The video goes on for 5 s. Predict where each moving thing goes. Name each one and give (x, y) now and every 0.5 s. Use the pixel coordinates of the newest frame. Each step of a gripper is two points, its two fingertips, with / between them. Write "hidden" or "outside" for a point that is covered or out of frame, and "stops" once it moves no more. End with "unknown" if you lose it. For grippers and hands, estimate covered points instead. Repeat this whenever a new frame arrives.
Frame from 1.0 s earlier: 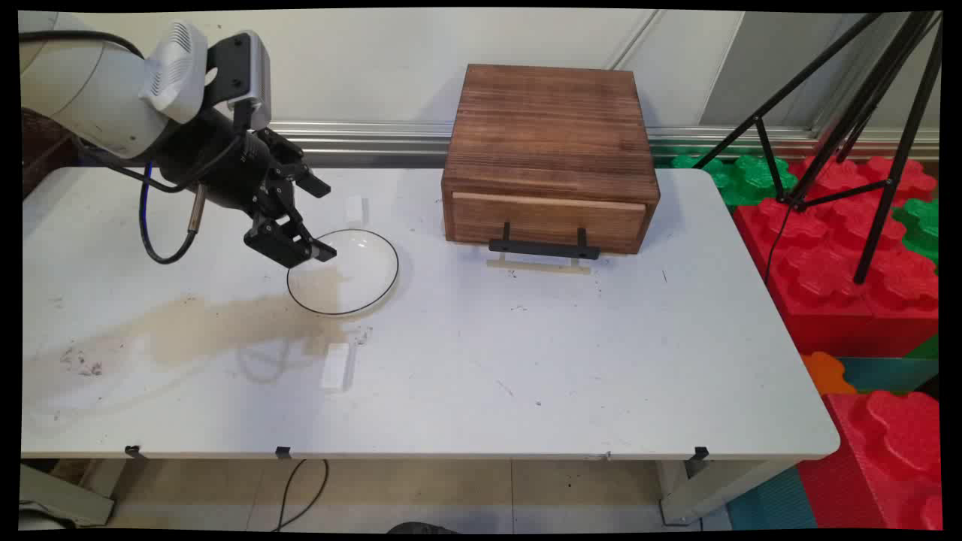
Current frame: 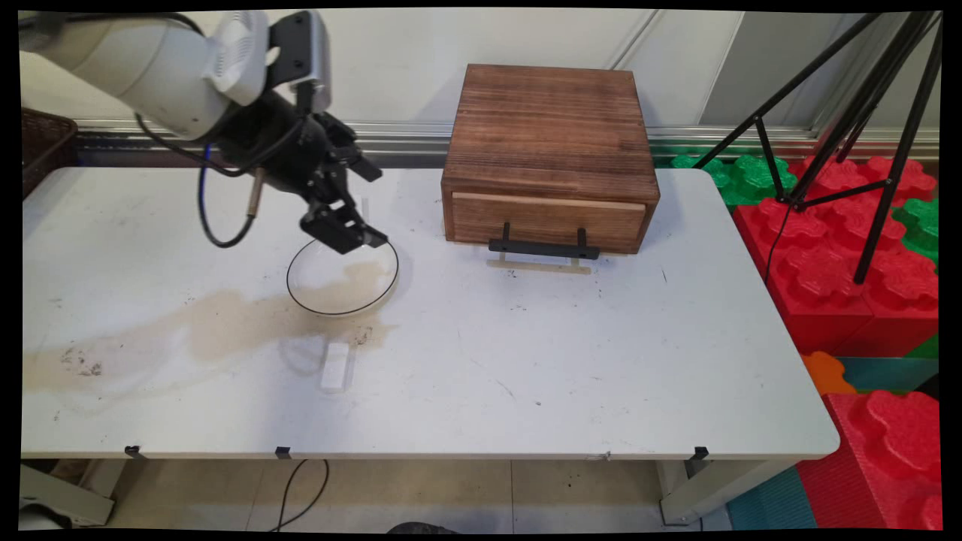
black robot gripper: (385, 240)/(380, 174) (433, 241)/(425, 177) (481, 242)/(471, 179) (511, 250)/(504, 189) (535, 259)/(527, 201) (551, 268)/(542, 213) (555, 281)/(546, 227) (555, 291)/(547, 238) (555, 302)/(547, 248) (552, 313)/(545, 258) (551, 329)/(543, 272)

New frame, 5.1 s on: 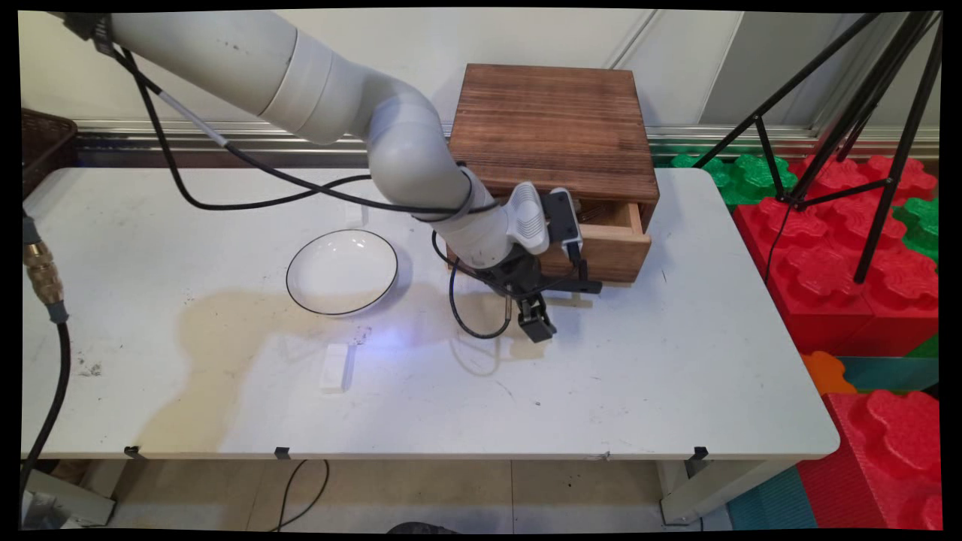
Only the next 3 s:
wooden drawer with black handle: (549, 237) (550, 244) (550, 252) (551, 260) (551, 268) (552, 278) (553, 289)
silver table knife: hidden hidden (546, 210) (546, 220) (546, 233) (546, 247) (546, 262)
silver fork: hidden (546, 231) (547, 242) (547, 255) (547, 270) (547, 285) (548, 302)
white cutlery rest: hidden (568, 209) (568, 218) (569, 230) (569, 243) (571, 258) (571, 274)
black robot gripper: (550, 334)/(543, 277) (549, 351)/(541, 292) (546, 366)/(539, 306) (542, 385)/(535, 323) (538, 405)/(532, 342) (533, 427)/(527, 360) (528, 453)/(522, 383)

